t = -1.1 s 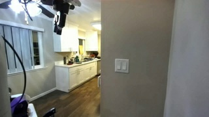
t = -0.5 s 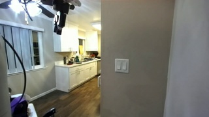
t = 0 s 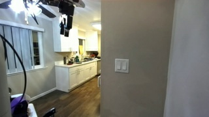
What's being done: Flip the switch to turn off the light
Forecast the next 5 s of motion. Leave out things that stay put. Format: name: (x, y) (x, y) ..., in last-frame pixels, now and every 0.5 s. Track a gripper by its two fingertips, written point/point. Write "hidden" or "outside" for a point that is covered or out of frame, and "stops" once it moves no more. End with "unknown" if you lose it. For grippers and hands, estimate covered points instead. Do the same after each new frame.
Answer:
gripper: (67, 37)/(63, 35) (91, 41)/(85, 39) (103, 47)/(101, 46) (107, 49)/(107, 49) (107, 49)/(107, 49) (107, 49)/(107, 49) (111, 52)/(111, 52) (115, 58)/(115, 58) (119, 60)/(119, 60) (120, 60)/(120, 60) (117, 63)/(117, 63)

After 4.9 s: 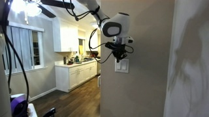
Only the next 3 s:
gripper: (118, 62)/(118, 62) (116, 67)/(116, 67) (118, 67)/(117, 67) (119, 69)/(119, 69) (120, 69)/(120, 69) (120, 70)/(120, 70) (119, 74)/(119, 74)

